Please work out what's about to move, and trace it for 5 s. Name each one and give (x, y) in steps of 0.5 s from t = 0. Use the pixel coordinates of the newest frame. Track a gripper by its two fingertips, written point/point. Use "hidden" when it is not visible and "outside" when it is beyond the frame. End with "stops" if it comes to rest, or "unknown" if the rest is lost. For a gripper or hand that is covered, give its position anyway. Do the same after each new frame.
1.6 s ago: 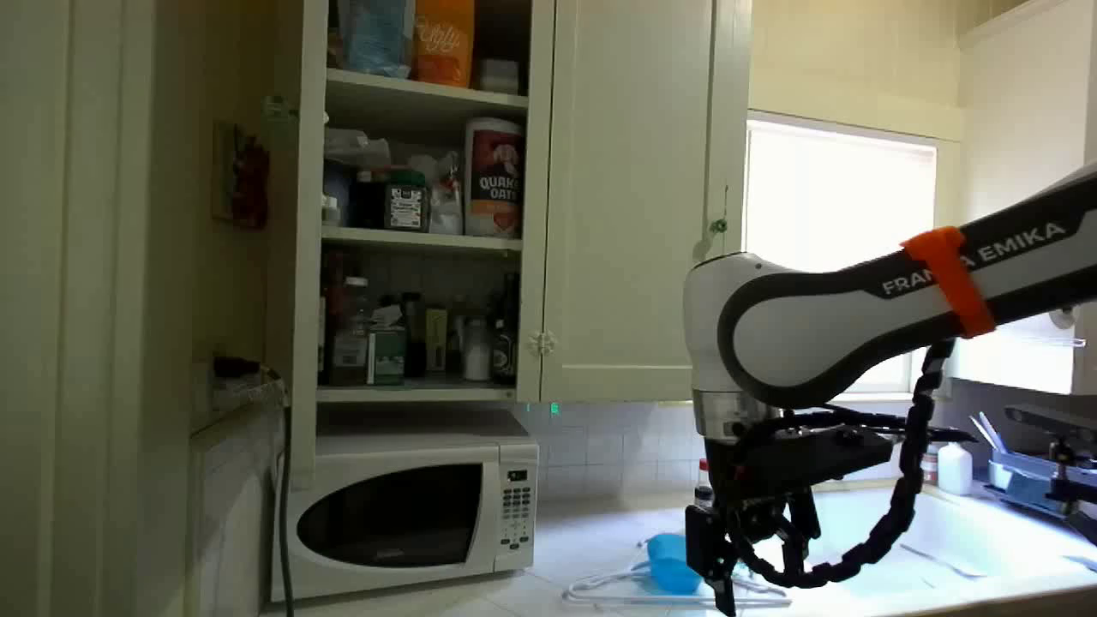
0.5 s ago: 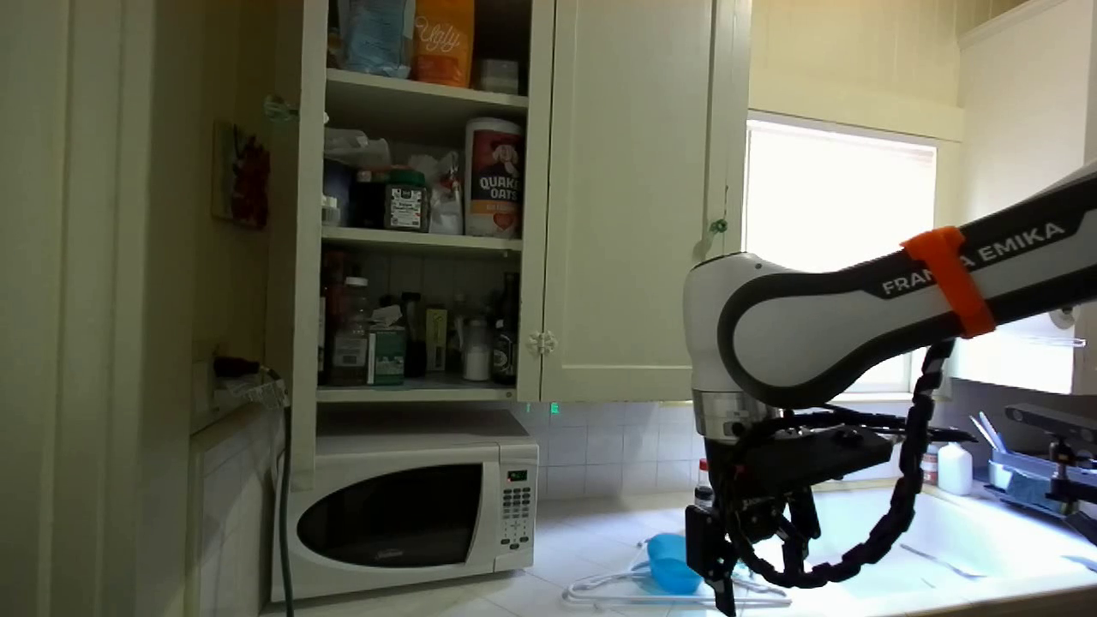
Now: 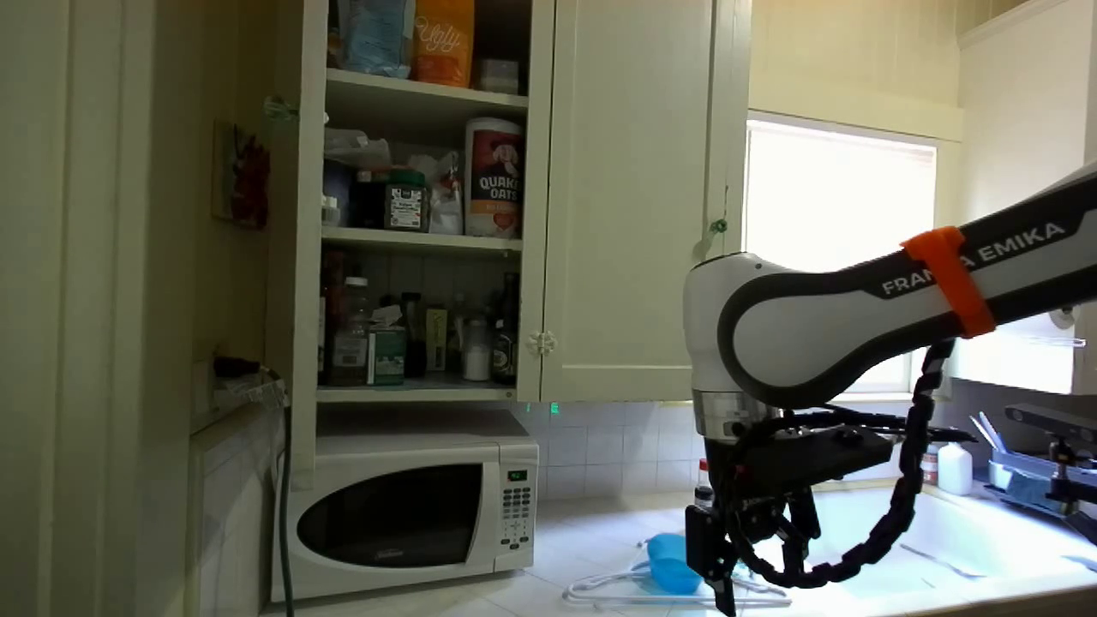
gripper: (794, 584)/(730, 612) (794, 584)/(730, 612) (764, 571)/(699, 595) (699, 527)/(639, 554) (662, 479)/(609, 501) (653, 478)/(600, 500) (604, 468)/(552, 485) (550, 471)/(503, 490) (534, 477)/(487, 500) (522, 483)/(476, 499) (501, 495)/(456, 512)

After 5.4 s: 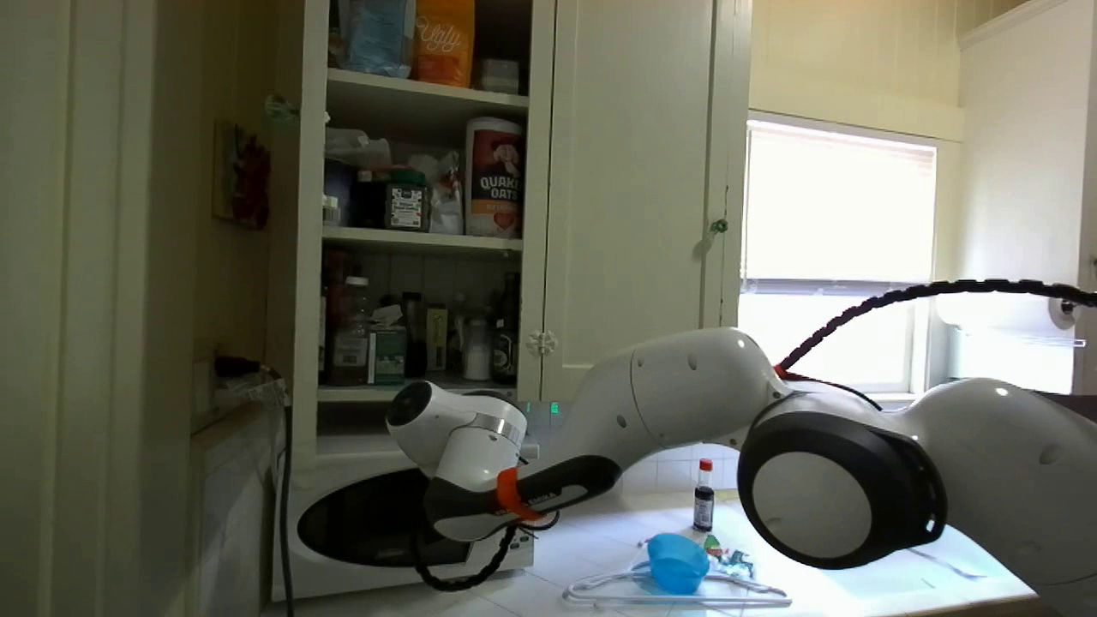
gripper: (516, 500)/(471, 516) (525, 502)/(482, 512) (529, 508)/(486, 514) (559, 532)/(517, 550) (534, 510)/(492, 531) (512, 502)/(469, 523) (510, 496)/(468, 514) (526, 507)/(484, 520) (528, 511)/(485, 521) (521, 524)/(478, 537) (513, 615)/outside

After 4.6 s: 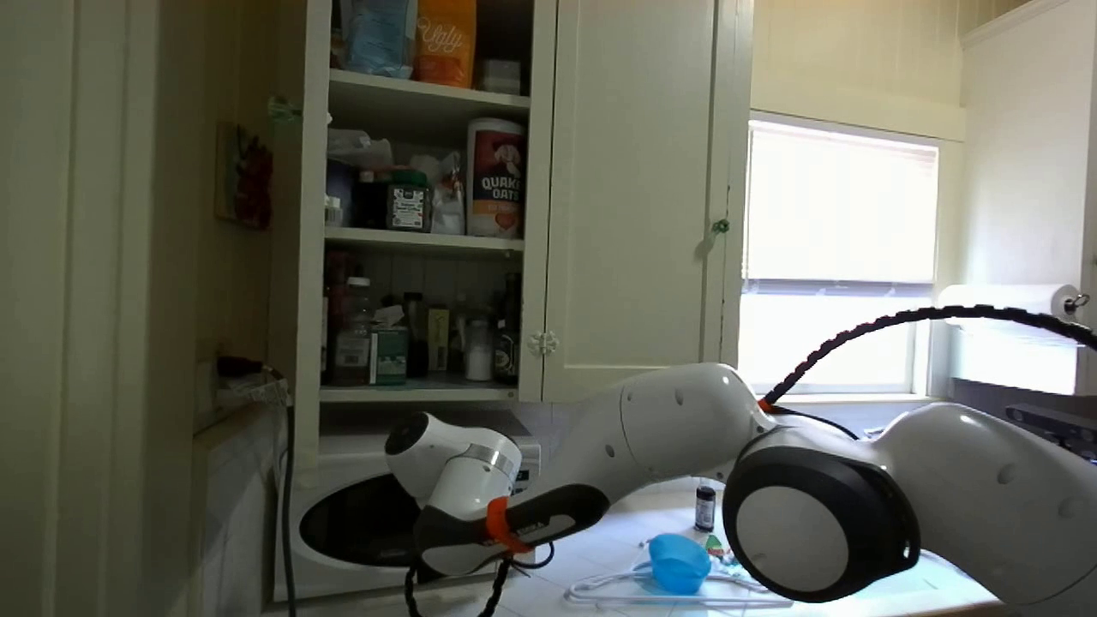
gripper: (517, 546)/(472, 561) (514, 615)/outside (524, 584)/(478, 612) (529, 550)/(485, 560) (527, 539)/(484, 546) (526, 516)/(486, 516) (514, 511)/(474, 511) (519, 503)/(480, 502) (511, 500)/(488, 499) (511, 520)/(475, 522) (516, 520)/(479, 521)

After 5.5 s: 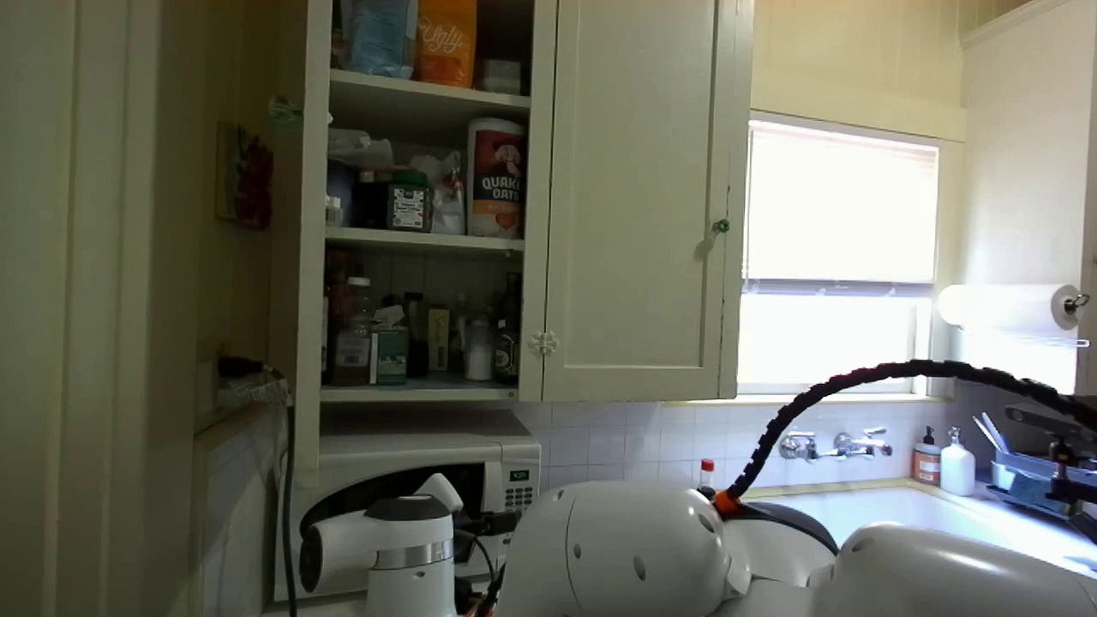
gripper: (518, 515)/(481, 516) (520, 501)/(483, 505) (521, 491)/(485, 499) (512, 498)/(490, 505) (504, 500)/(491, 505) (500, 502)/(487, 506) (494, 503)/(480, 507) (437, 541)/(403, 555) (352, 583)/outside (354, 555)/(300, 600) (344, 557)/(282, 592)

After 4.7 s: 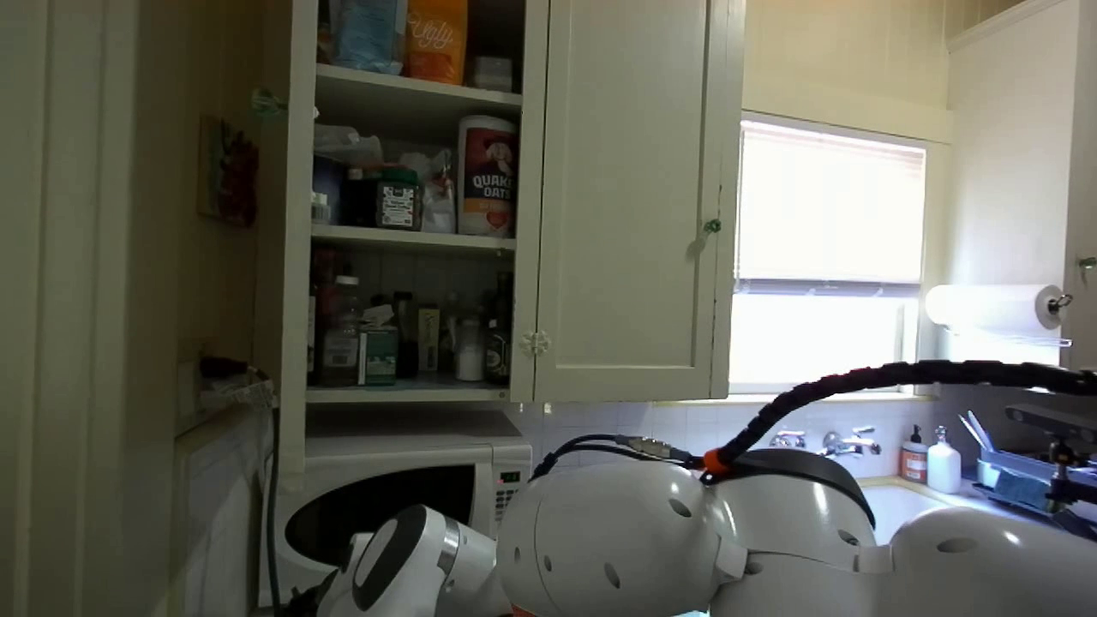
gripper: (352, 549)/(297, 592) (351, 562)/(288, 590) (384, 584)/(319, 602) (433, 568)/(374, 580) (505, 546)/(452, 551) (532, 513)/(482, 517) (503, 497)/(454, 506) (497, 508)/(449, 519) (493, 515)/(446, 524) (486, 515)/(460, 520) (484, 516)/(464, 520)

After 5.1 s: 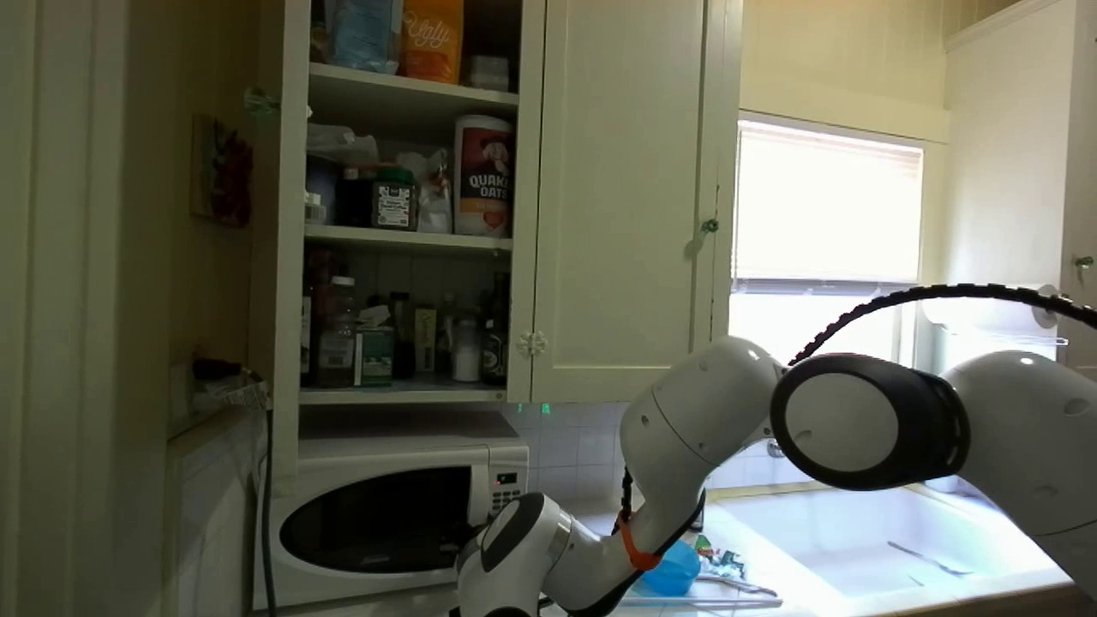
white microwave door: (374, 523) (367, 524) (365, 526) (363, 535) (359, 552) stops
gripper: (482, 517)/(462, 520) (476, 519)/(456, 523) (475, 520)/(453, 525) (476, 535)/(428, 550) (451, 601)/(395, 612) (447, 603)/(389, 614) (457, 596)/(400, 611) (469, 615)/outside outside outside (646, 600)/(590, 614)

